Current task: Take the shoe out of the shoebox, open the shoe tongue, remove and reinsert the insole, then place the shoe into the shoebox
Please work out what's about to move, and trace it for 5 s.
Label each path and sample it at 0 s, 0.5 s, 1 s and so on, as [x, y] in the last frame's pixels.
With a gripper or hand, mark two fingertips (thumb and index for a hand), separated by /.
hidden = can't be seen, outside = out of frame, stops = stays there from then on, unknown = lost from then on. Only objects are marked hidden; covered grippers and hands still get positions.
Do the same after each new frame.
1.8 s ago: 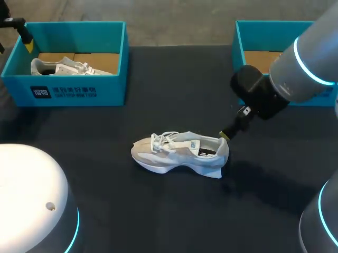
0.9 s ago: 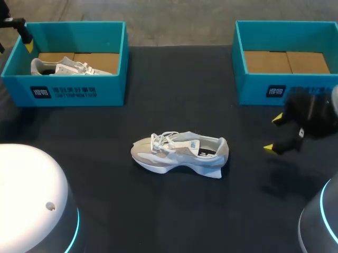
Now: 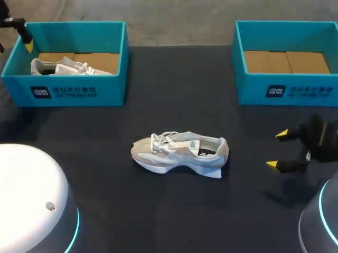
hand on the left: outside outside outside outside outside outside outside [126, 1]/[121, 8] [165, 13]/[159, 21] [207, 23]/[196, 33] [241, 40]/[226, 41]
robot's right gripper: [269, 163]/[277, 139] [265, 170]/[274, 147] [260, 171]/[270, 149] [255, 172]/[265, 150] [249, 173]/[259, 151] [241, 171]/[251, 150] [231, 169]/[241, 148] [224, 169]/[234, 149] [219, 170]/[228, 150] [213, 170]/[223, 150] [211, 169]/[219, 149]

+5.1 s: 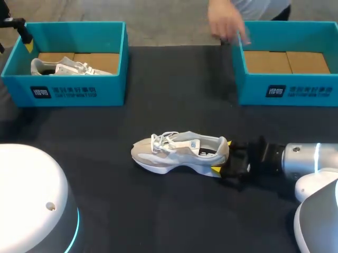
hand on the left: [247, 43]/[232, 42] outside outside outside outside [200, 7]/[193, 13] outside outside outside outside outside
hand on the right: outside outside outside [214, 25]/[217, 40] [224, 16]/[228, 27] [236, 6]/[242, 12] [212, 5]/[219, 9] [164, 12]/[171, 15] [115, 18]/[123, 21] outside outside
robot's left gripper: [29, 50]/[3, 51] [29, 50]/[3, 51] [29, 50]/[3, 51] [29, 50]/[3, 51] [29, 50]/[3, 51] [29, 50]/[3, 51] [29, 50]/[3, 51] [34, 60]/[8, 61] [57, 59]/[31, 60] [73, 71]/[46, 72] [83, 75]/[54, 79]
robot's right gripper: [212, 168]/[220, 149] [209, 168]/[216, 148] [208, 168]/[213, 150] [207, 168]/[211, 149] [207, 167]/[209, 147] stops

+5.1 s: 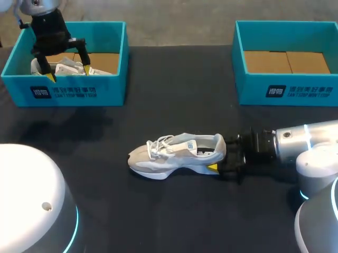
robot's left gripper: [85, 74]/[56, 80] [88, 75]/[59, 81] [98, 92]/[71, 106] [103, 91]/[85, 109] [107, 96]/[102, 116] [103, 105]/[112, 122] [101, 113]/[120, 128] [111, 127]/[140, 132] [131, 132]/[161, 135] [136, 136]/[167, 136] [152, 137]/[182, 136]

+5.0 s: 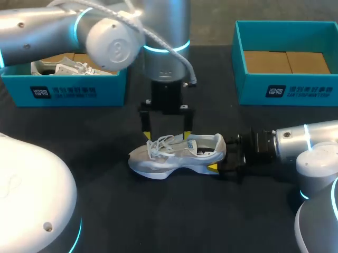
robot's left gripper: [152, 137]/[182, 136] [169, 137]/[199, 137] [177, 141]/[204, 143] [176, 144]/[202, 147] [170, 149]/[196, 153] [163, 149]/[189, 152] [159, 146]/[185, 149] [160, 145]/[174, 145] [160, 141]/[167, 141] [155, 142]/[157, 142] [140, 147]/[141, 147]

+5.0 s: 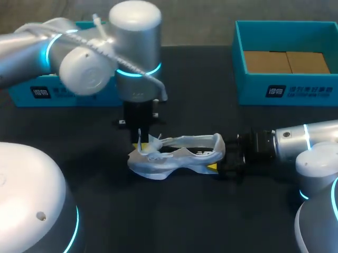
hand on the left: outside outside outside outside outside outside outside outside outside [41, 2]/[33, 7] [89, 2]/[81, 5]
robot's left gripper: [140, 147]/[141, 147] [135, 152]/[136, 152] [127, 156]/[131, 155] [121, 151]/[137, 145] [128, 141]/[139, 141] [138, 136]/[138, 136] [151, 124]/[151, 124] [157, 119]/[157, 119] [167, 120]/[167, 120] [184, 125]/[184, 126] [195, 138]/[195, 138]

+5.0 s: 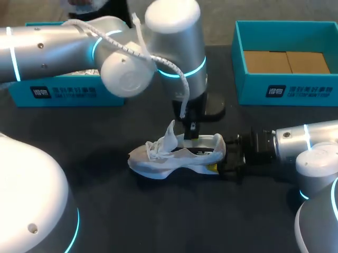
hand on the right: outside outside outside outside outside outside outside outside outside [265, 29]/[236, 46] [244, 20]/[225, 38]
robot's left gripper: [195, 138]/[195, 138] [191, 145]/[191, 146] [188, 151]/[188, 151] [183, 159]/[183, 159] [183, 162]/[183, 162] [186, 158]/[185, 162] [186, 154]/[185, 163] [188, 152]/[187, 162] [188, 149]/[188, 159] [189, 147]/[189, 155] [188, 147]/[188, 148]

